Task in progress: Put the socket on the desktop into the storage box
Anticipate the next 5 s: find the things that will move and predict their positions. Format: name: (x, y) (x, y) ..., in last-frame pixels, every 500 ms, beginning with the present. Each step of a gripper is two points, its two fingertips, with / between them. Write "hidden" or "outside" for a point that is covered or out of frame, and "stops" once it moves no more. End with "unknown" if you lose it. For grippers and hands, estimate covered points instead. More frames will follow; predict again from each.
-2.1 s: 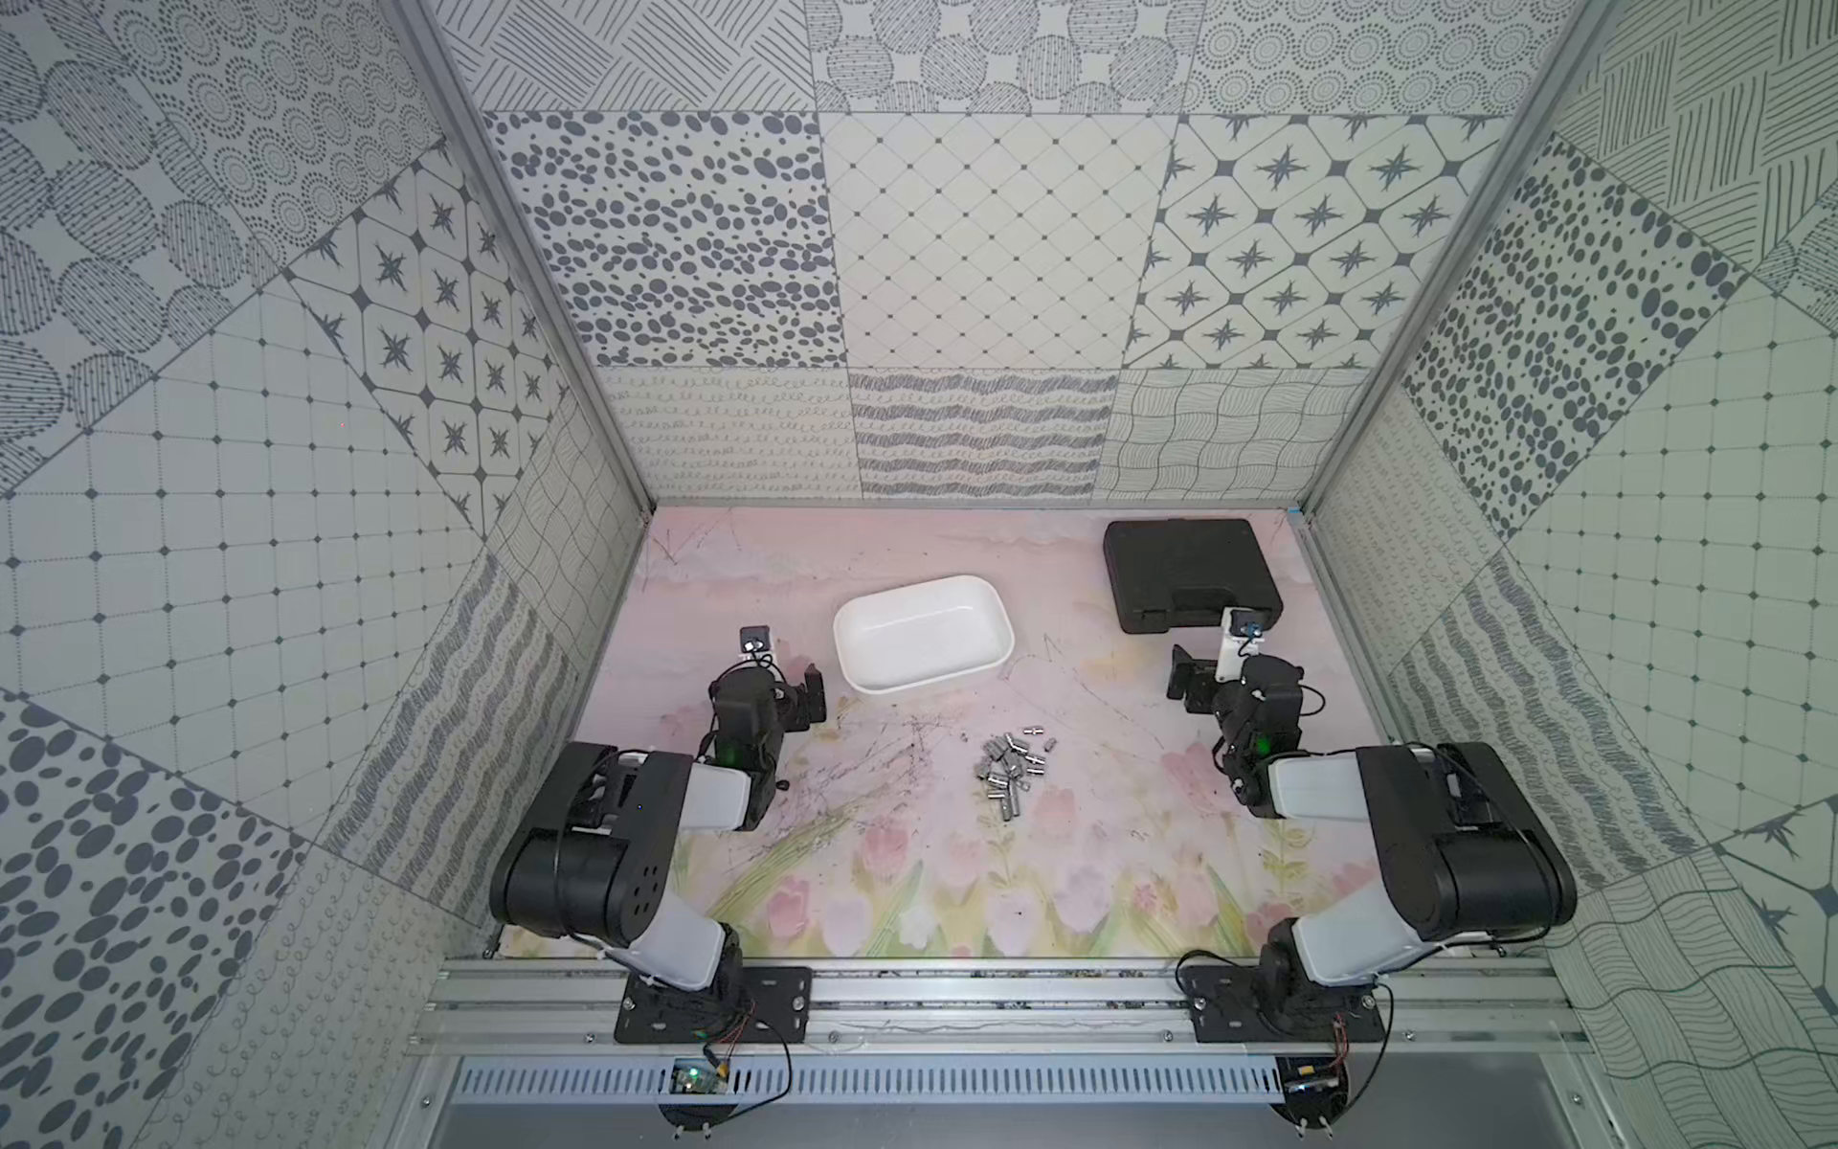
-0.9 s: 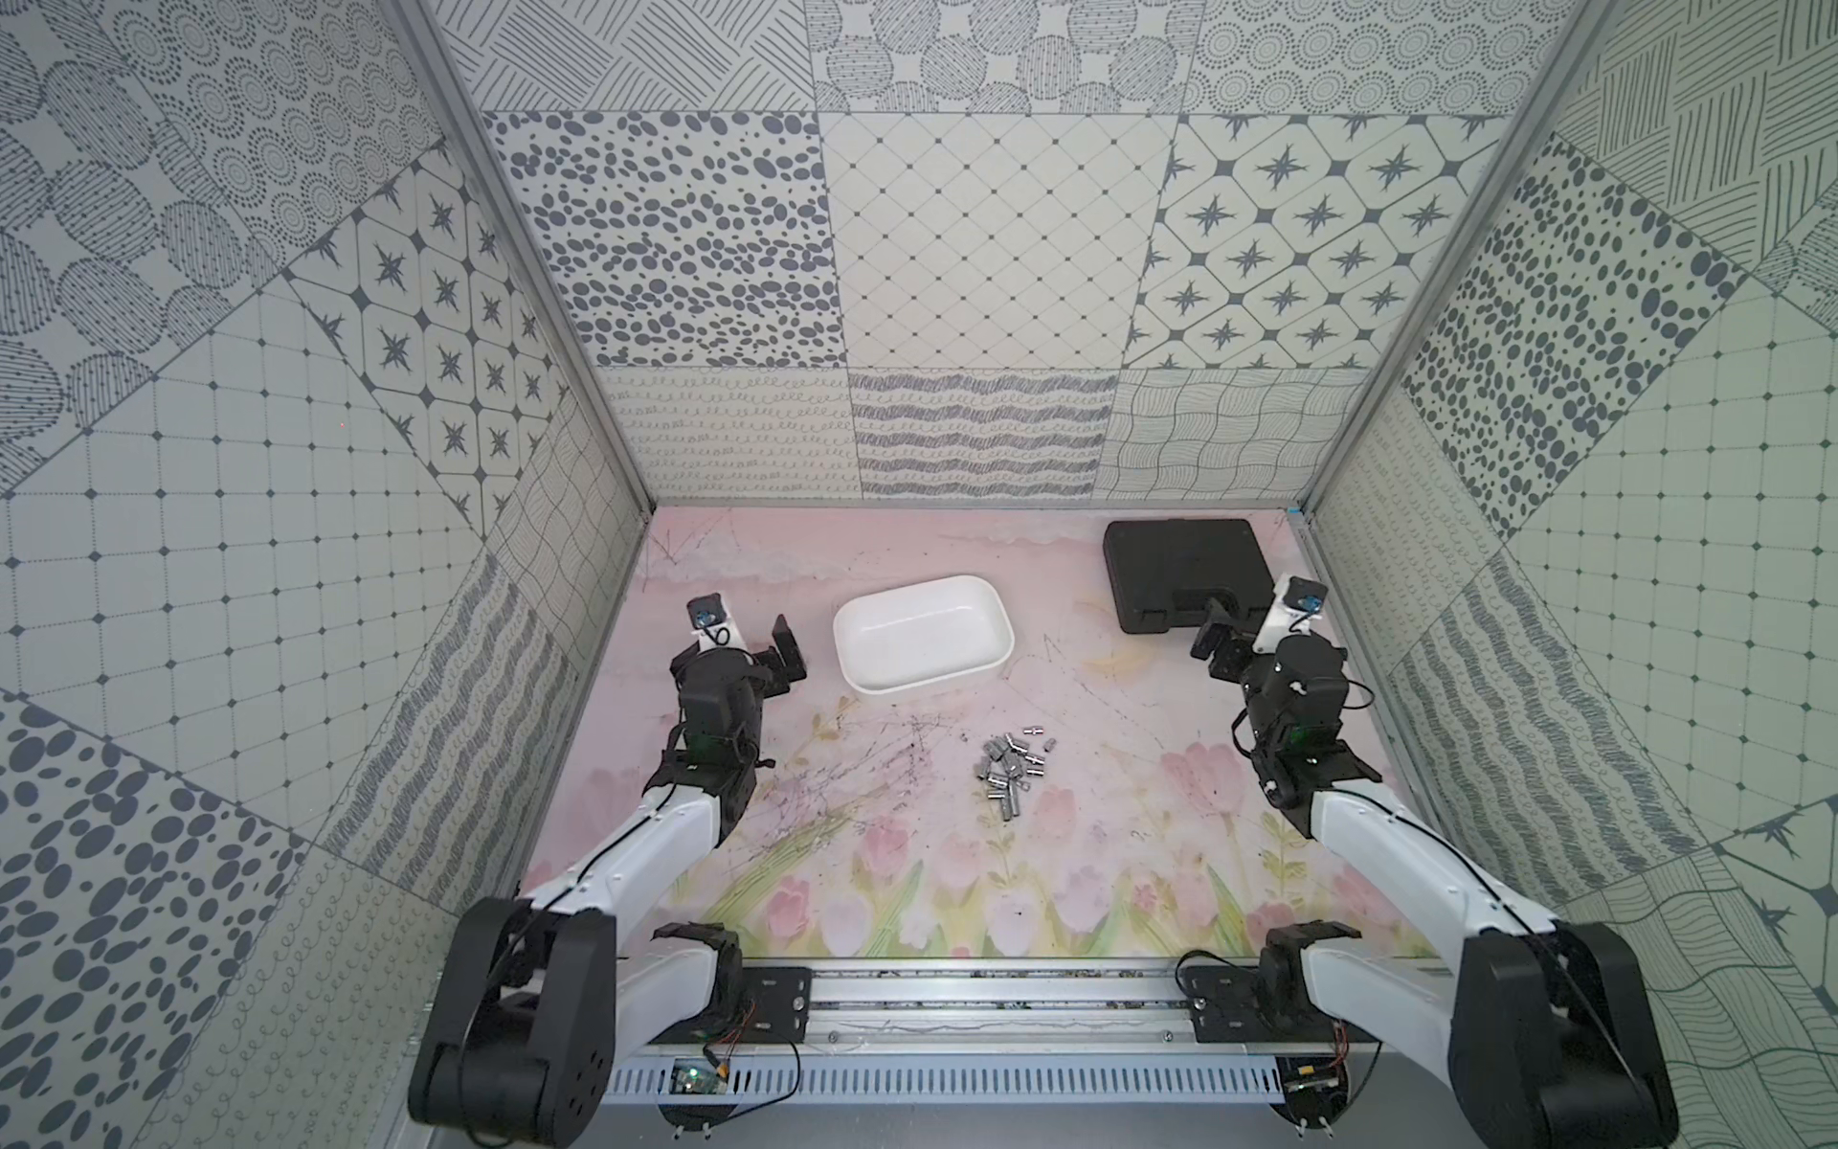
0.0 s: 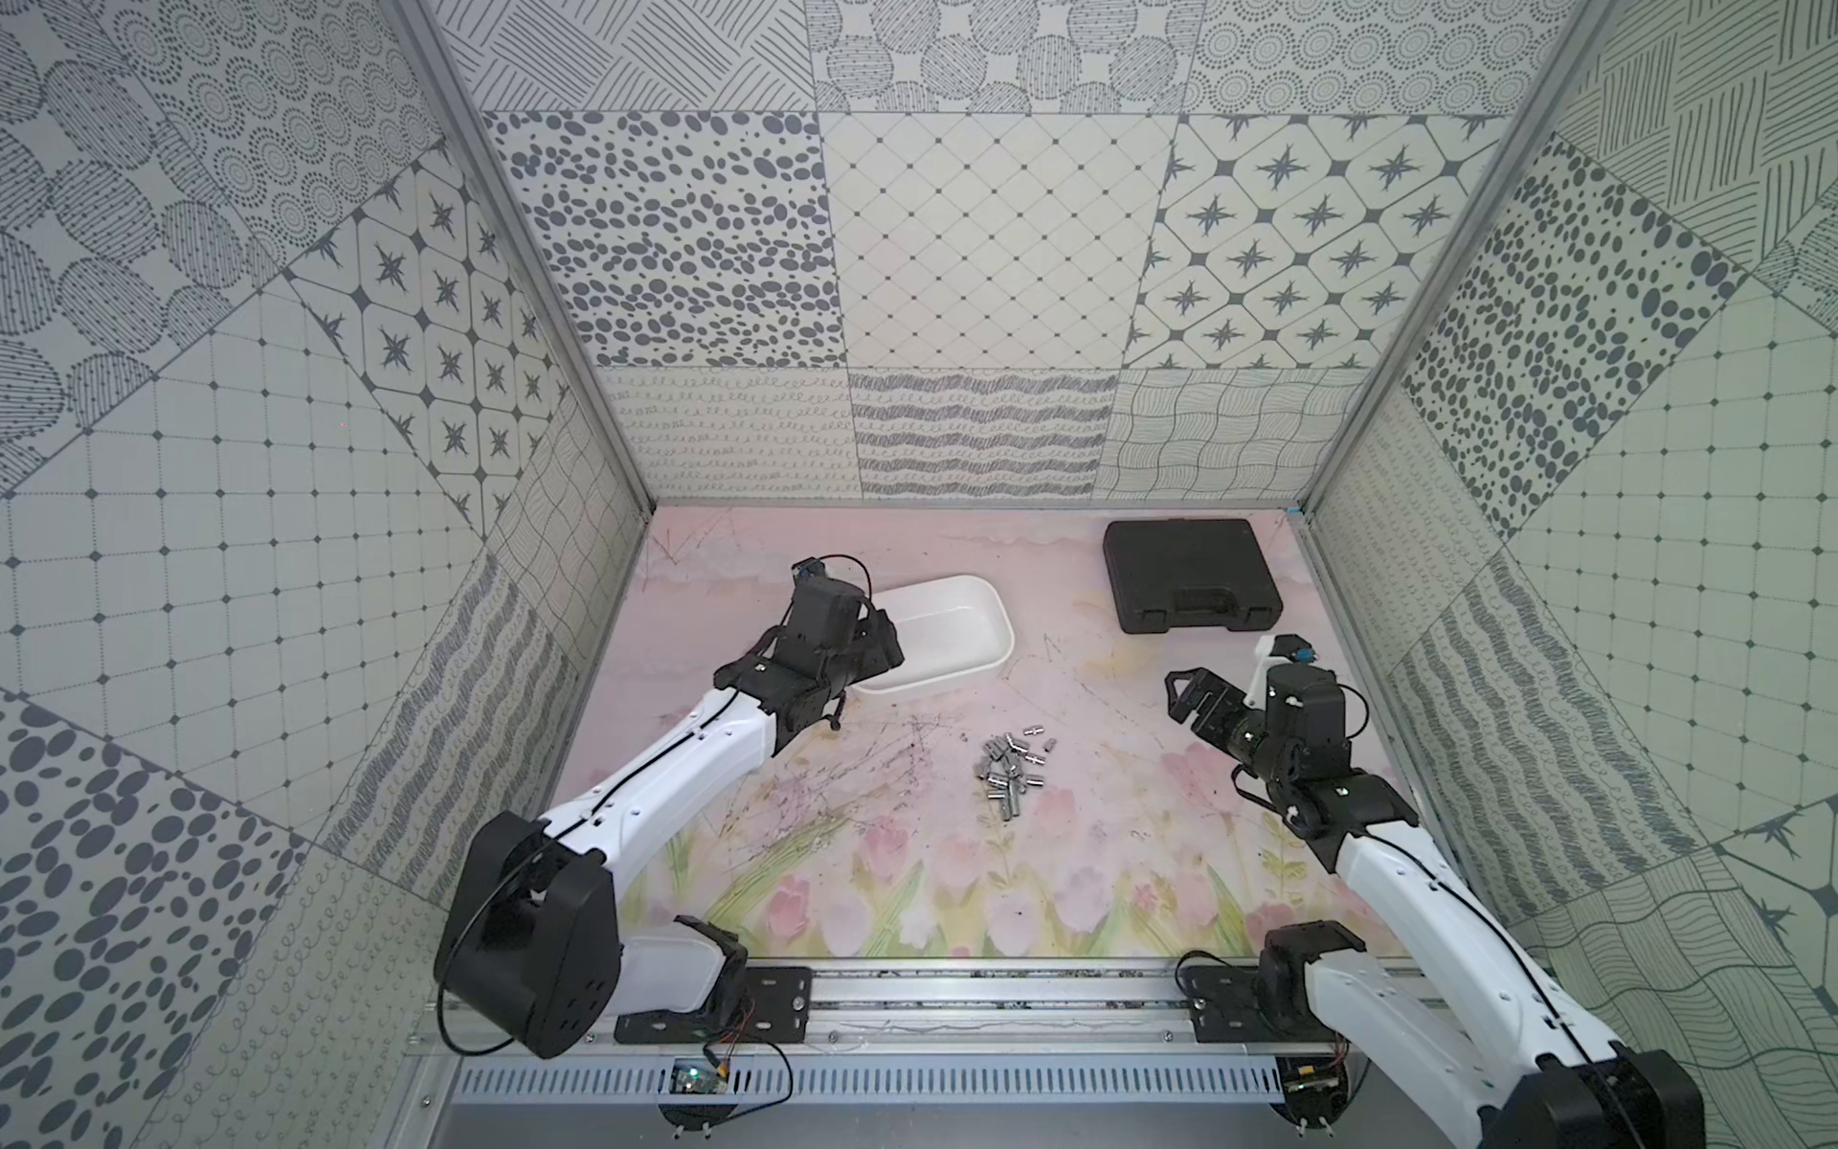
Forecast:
white storage box: (925, 635) (925, 635) (929, 639) (933, 643) (896, 664) (862, 730) stops
left gripper: (864, 629)/(890, 643) (856, 666)/(876, 687) (854, 665)/(872, 682) (853, 664)/(867, 678) (813, 707)/(824, 718) (787, 767)/(798, 778) (795, 779)/(807, 791) stops
right gripper: (1169, 707)/(1172, 675) (1166, 710)/(1169, 678) (1160, 714)/(1163, 684) (1154, 718)/(1157, 689) (1149, 721)/(1152, 692) (1094, 727)/(1091, 698) (1080, 741)/(1080, 716) (1071, 752)/(1071, 729) (1043, 758)/(1043, 735) stops

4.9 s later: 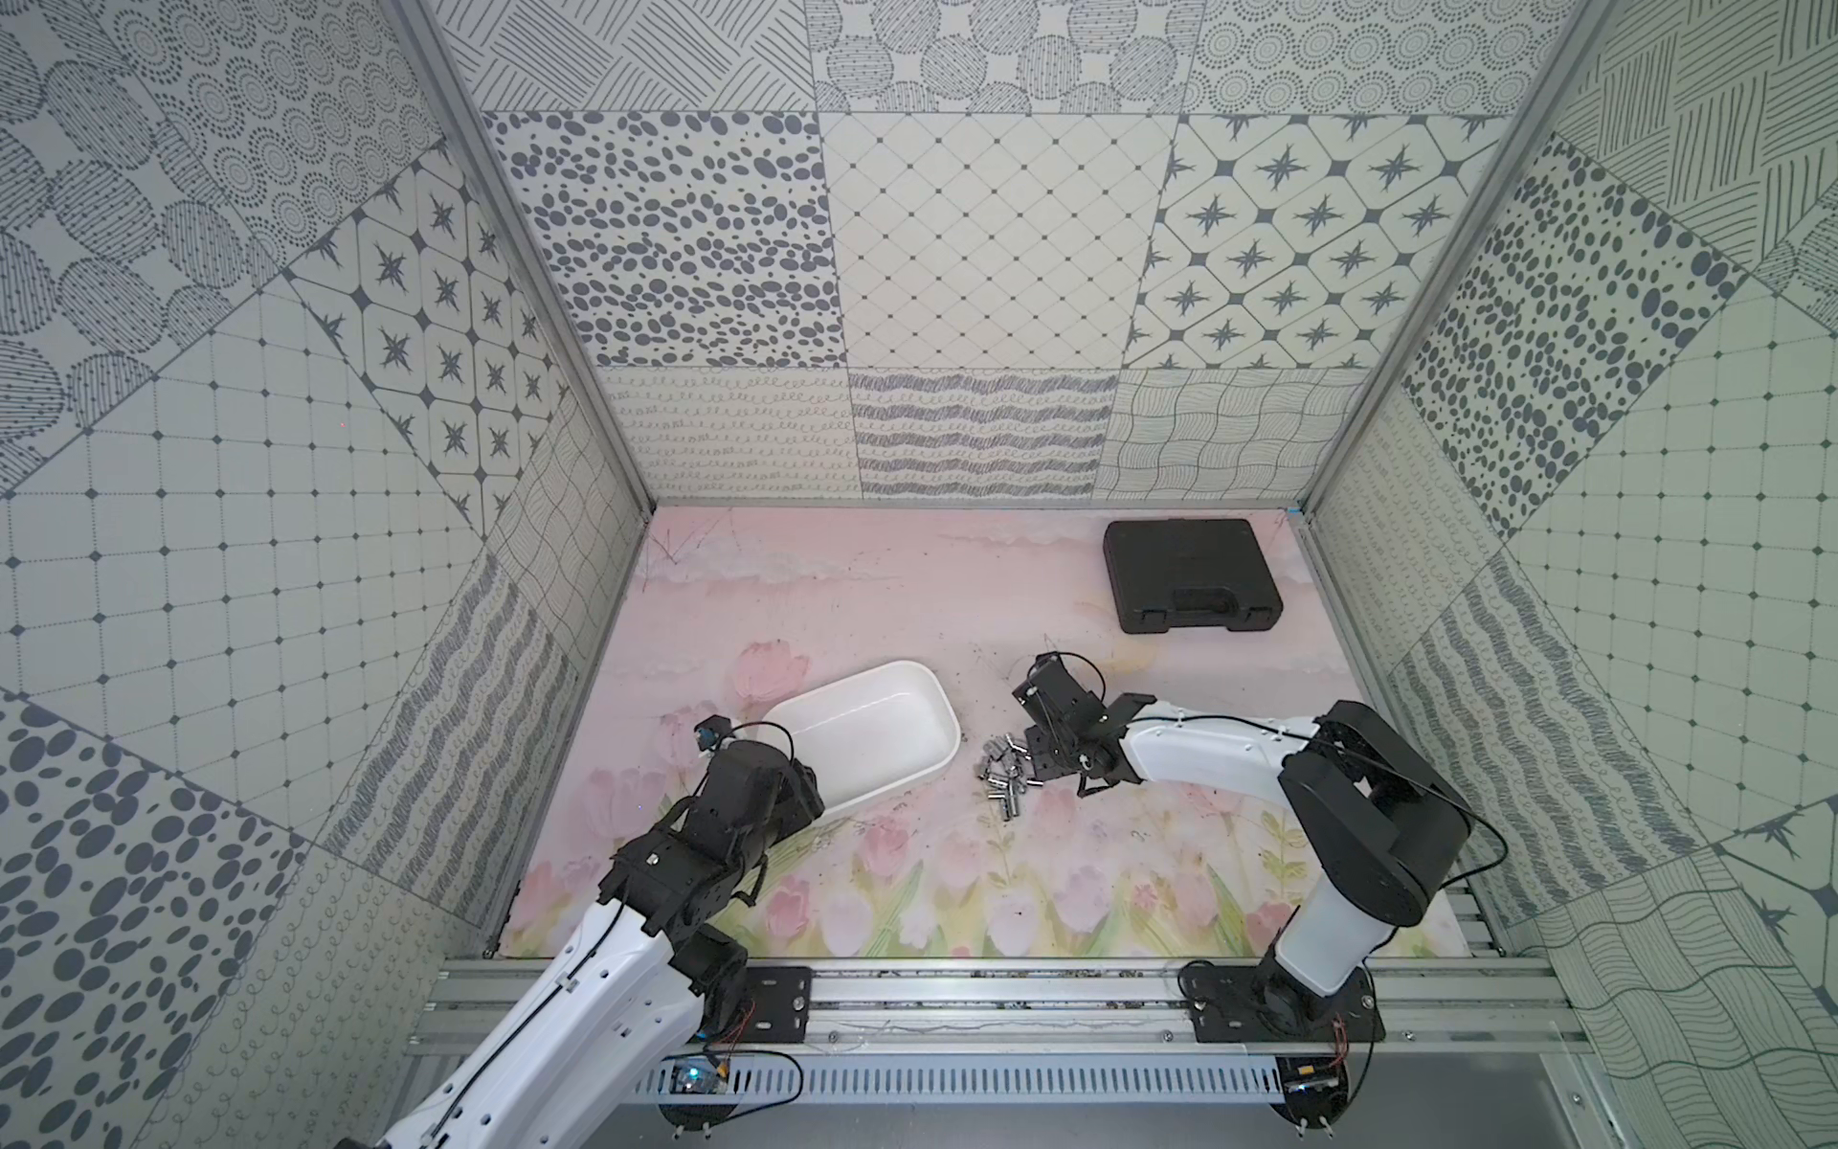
right gripper: (1043, 755)/(1043, 738) (1043, 755)/(1043, 741) (1042, 754)/(1042, 740) (1040, 748)/(1040, 734) (961, 722)/(961, 707) (897, 750)/(894, 733) (925, 738)/(922, 718) (1071, 767)/(1068, 747) (1020, 784)/(1017, 761) stops

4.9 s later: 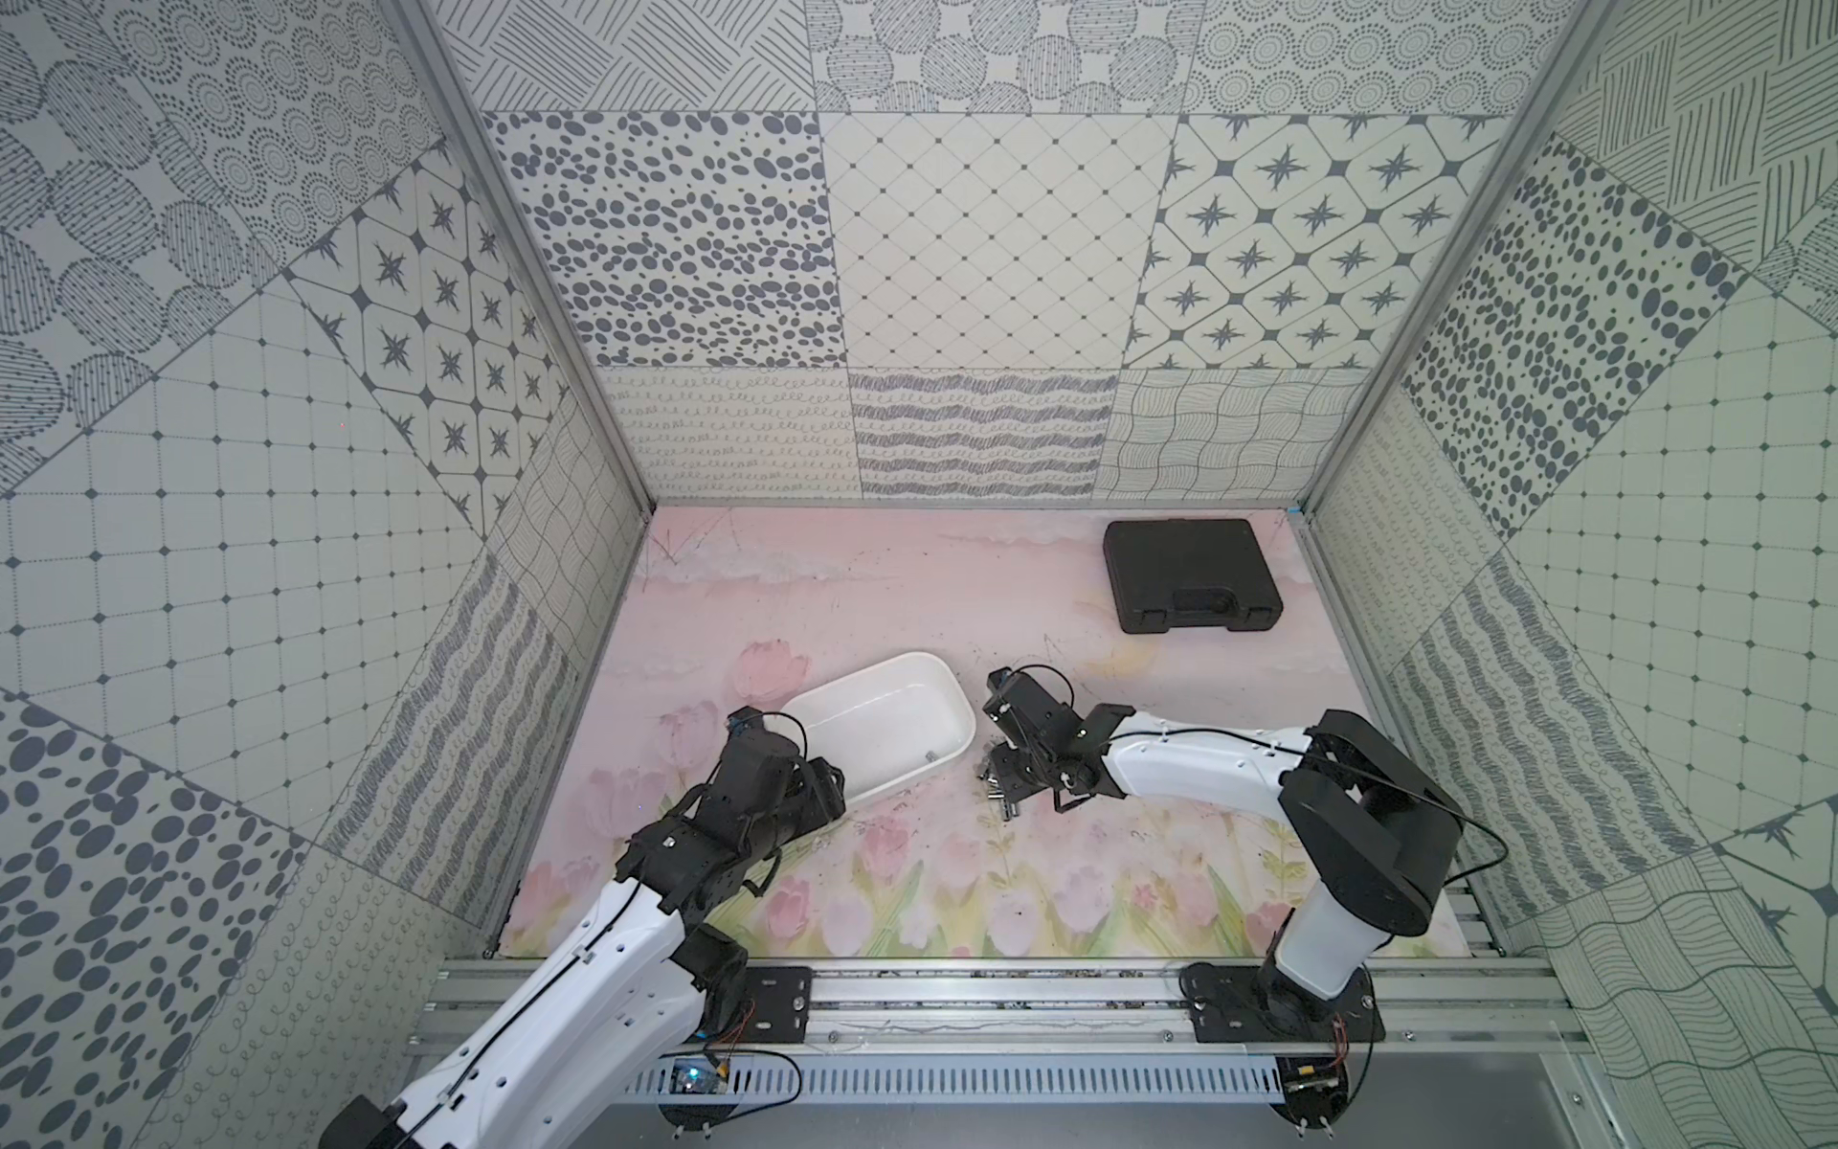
right gripper: (1008, 776)/(1008, 758) (1007, 772)/(1006, 756) (1005, 768)/(1003, 753) (940, 742)/(937, 725) (888, 746)/(883, 726) (934, 742)/(928, 722) (1084, 743)/(1080, 723) (1056, 733)/(1045, 718) (1049, 735)/(1036, 720) (1041, 736)/(1028, 722) (1034, 738)/(1020, 724)

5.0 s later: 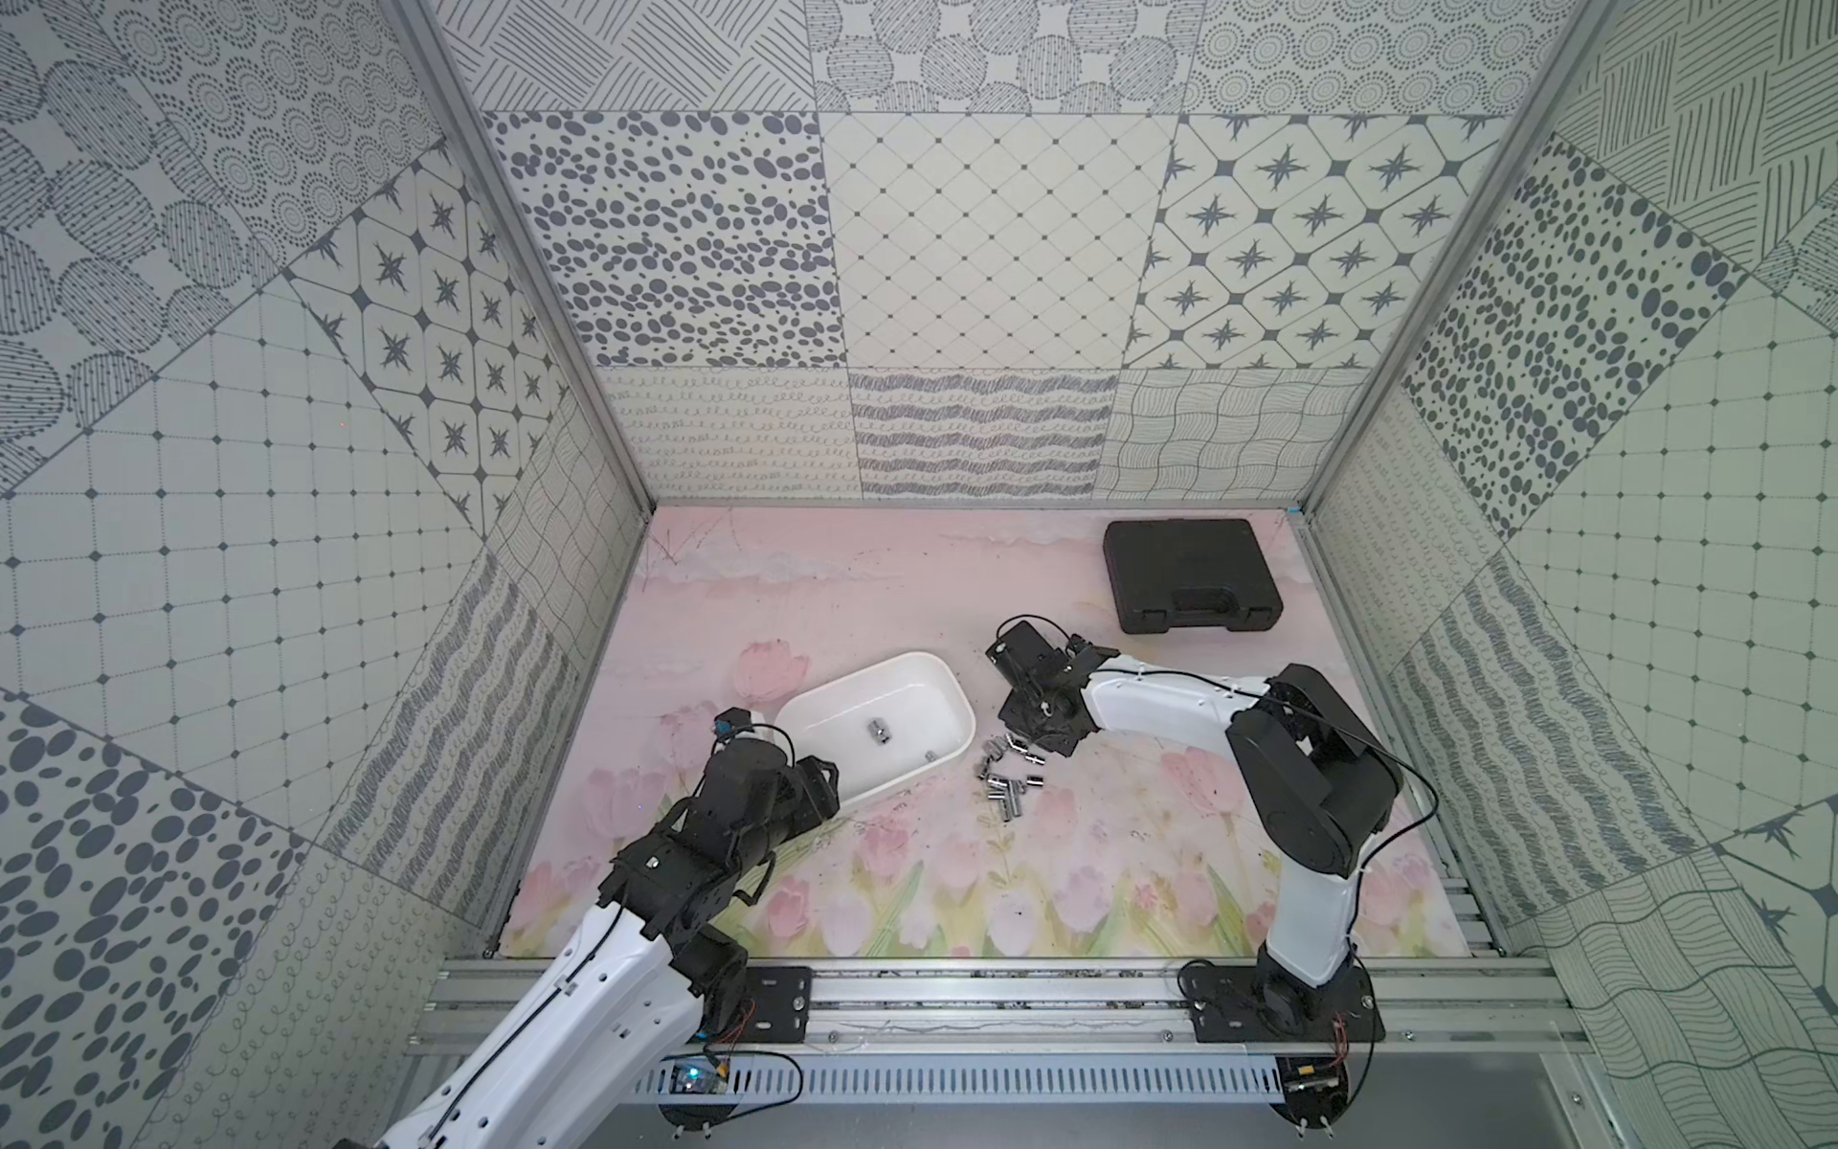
right gripper: (1034, 738)/(1020, 724) (1034, 734)/(1022, 724) (1032, 725)/(1021, 716) (1018, 696)/(1007, 687) (982, 699)/(975, 689) (1013, 666)/(1007, 654) (1023, 662)/(1018, 650) (1033, 659)/(1029, 645) (1039, 660)/(1036, 647) (1043, 664)/(1040, 652) (981, 697)/(977, 683)

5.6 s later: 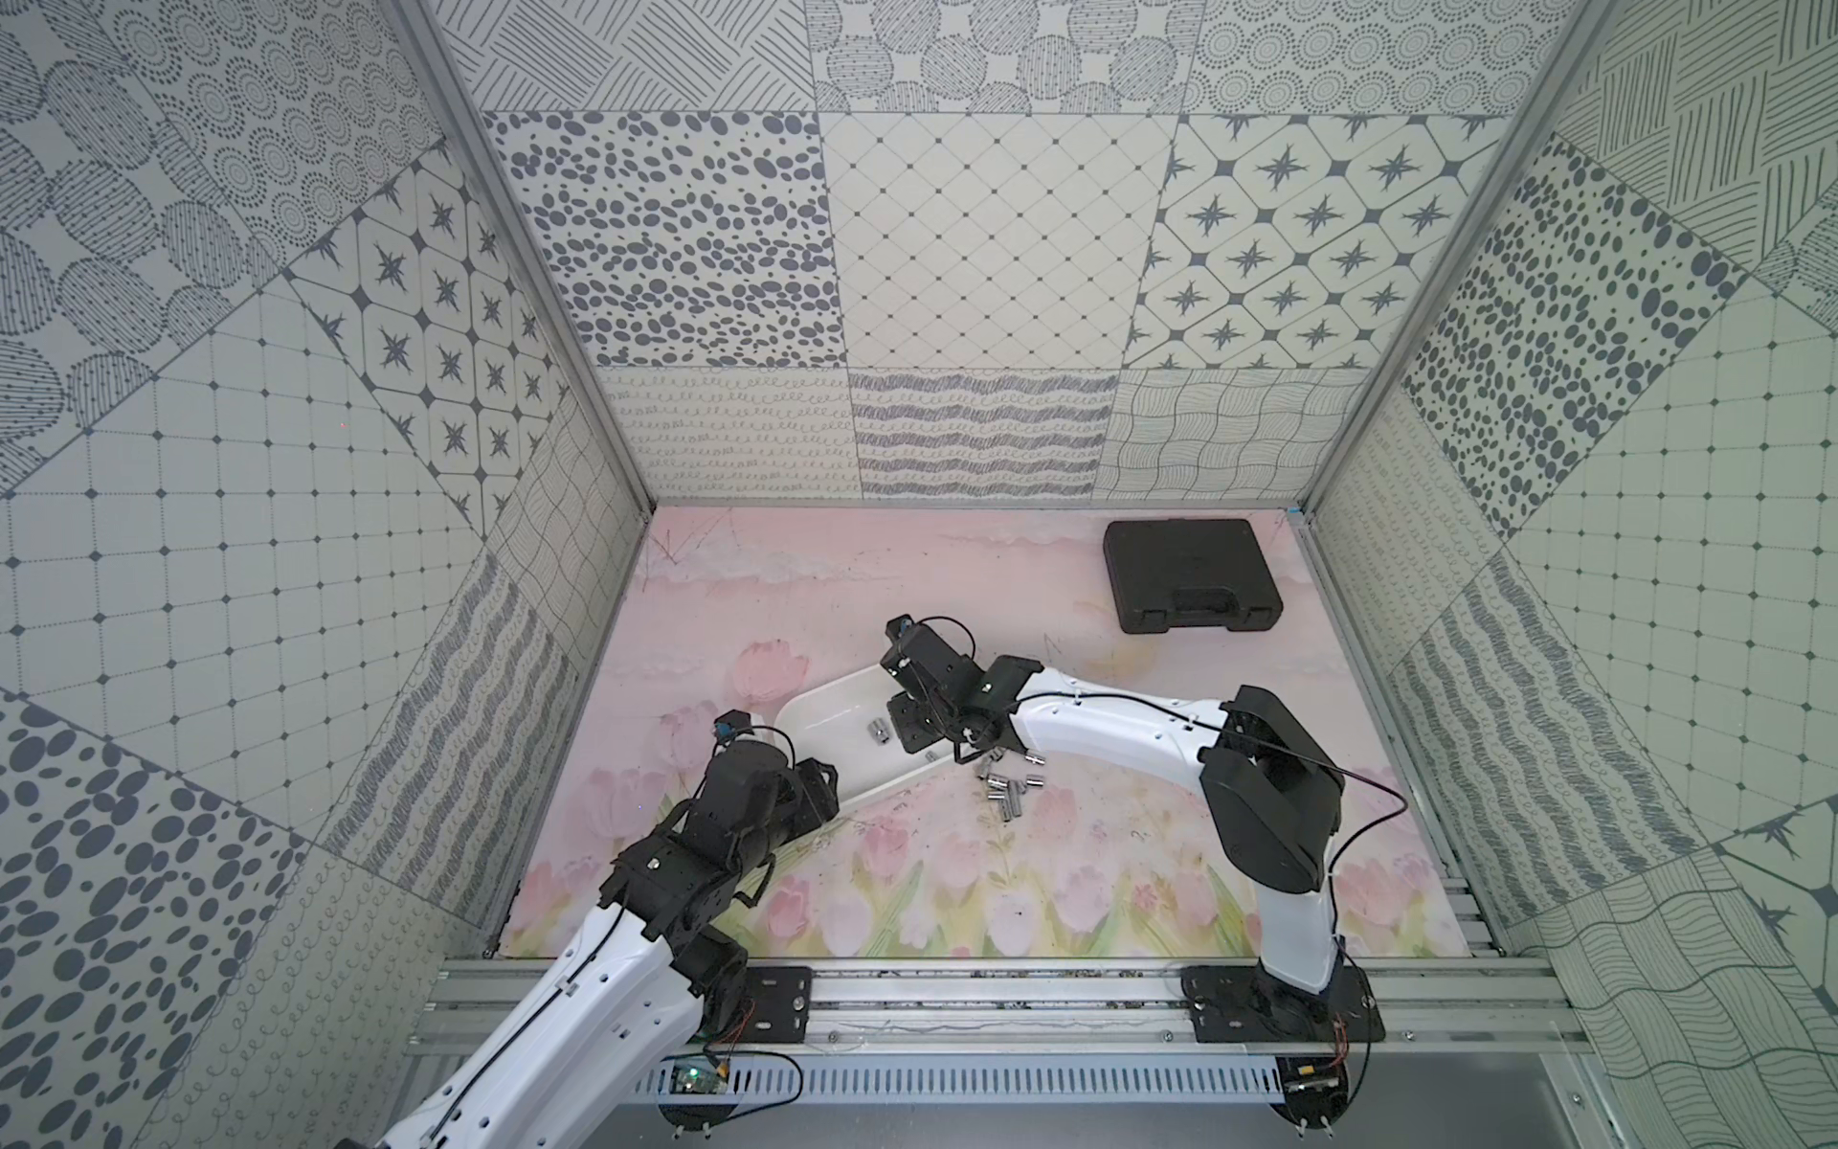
right gripper: (908, 738)/(902, 721) (1018, 753)/(1012, 733) (1042, 776)/(1036, 756) (1029, 778)/(1025, 758) (1020, 775)/(1017, 755) (1020, 772)/(1017, 754) (1020, 770)/(1017, 753) (1020, 770)/(1017, 755) (1020, 764)/(1014, 750) (905, 747)/(899, 732) (966, 755)/(960, 738)

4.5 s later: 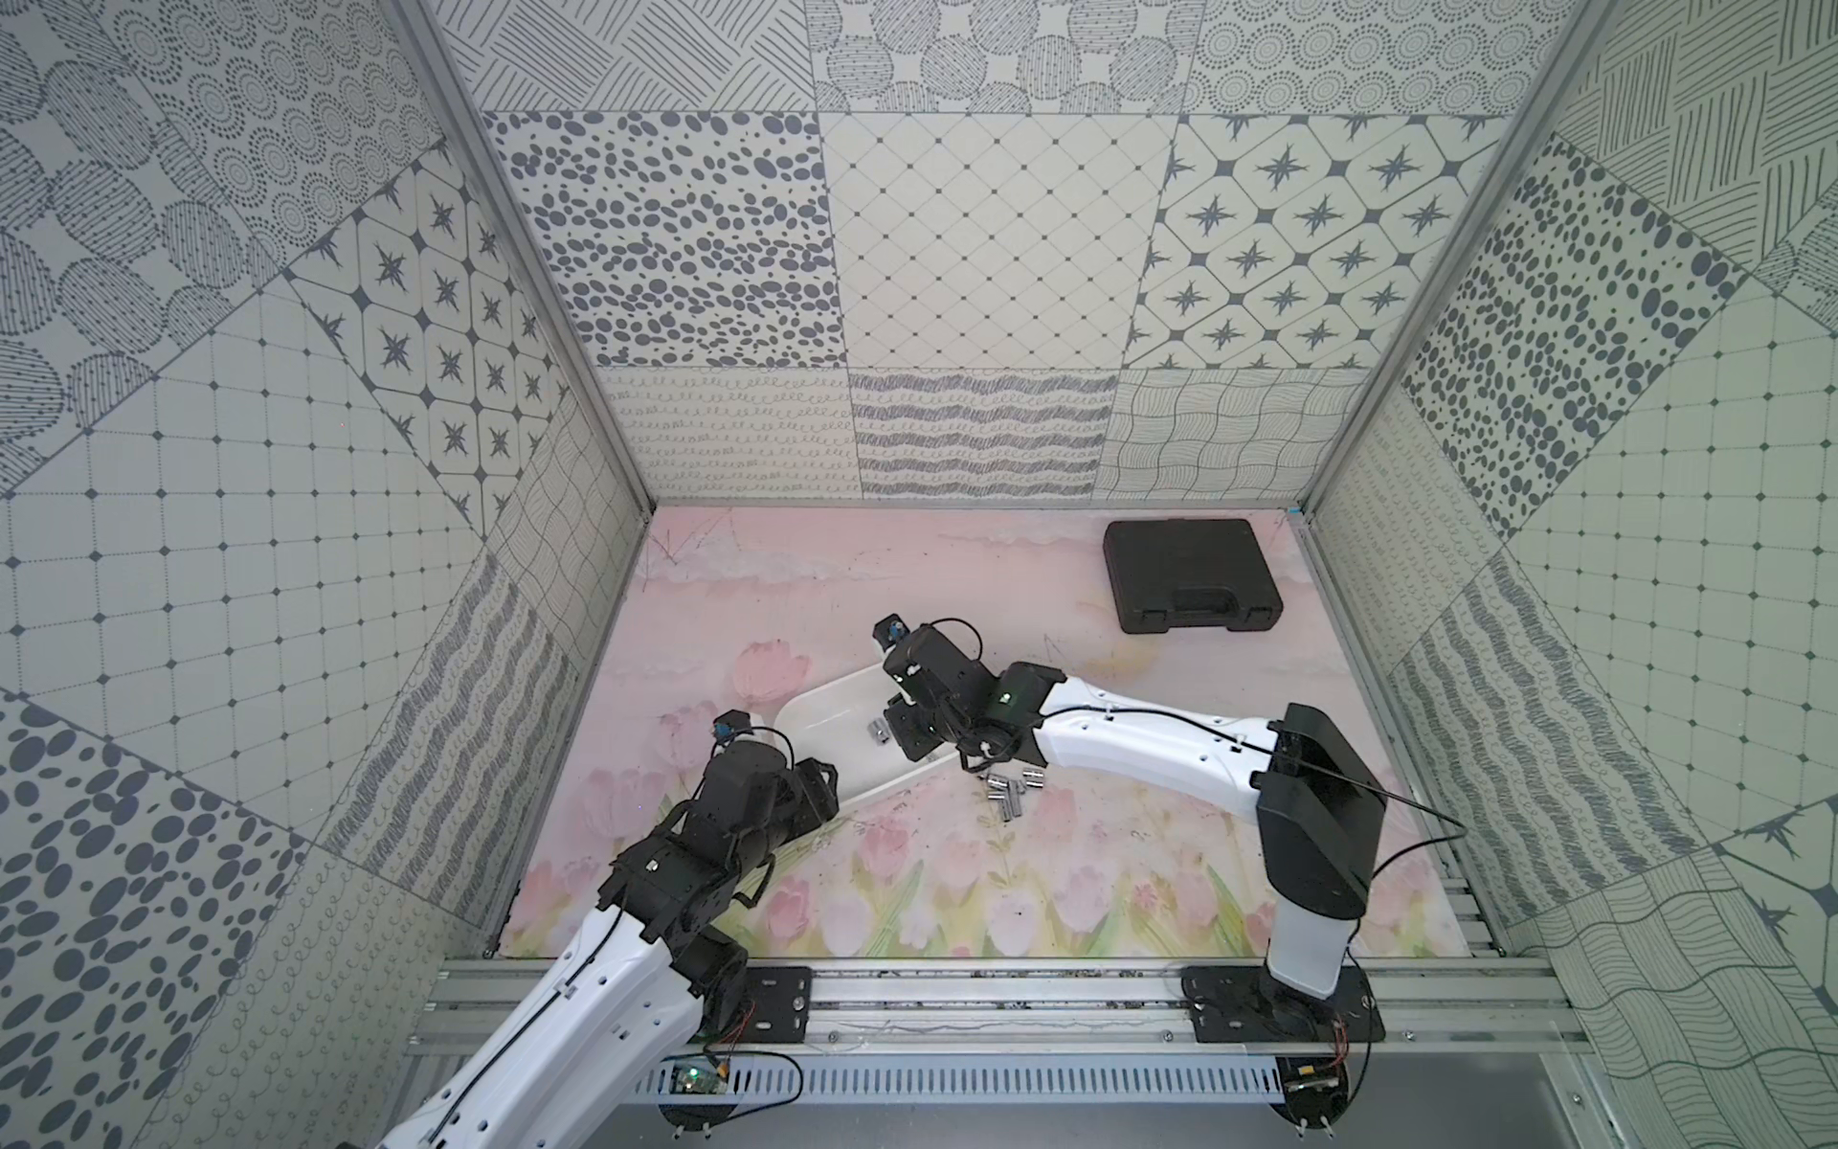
right gripper: (905, 747)/(899, 732) (966, 755)/(960, 738) (1027, 763)/(1022, 743) (1024, 759)/(1020, 739) (1015, 756)/(1010, 736) (1014, 755)/(1008, 738) (1012, 755)/(1007, 739) (1010, 755)/(1006, 740) (1009, 753)/(1007, 739) (1017, 740)/(1014, 726) (997, 727)/(994, 712)

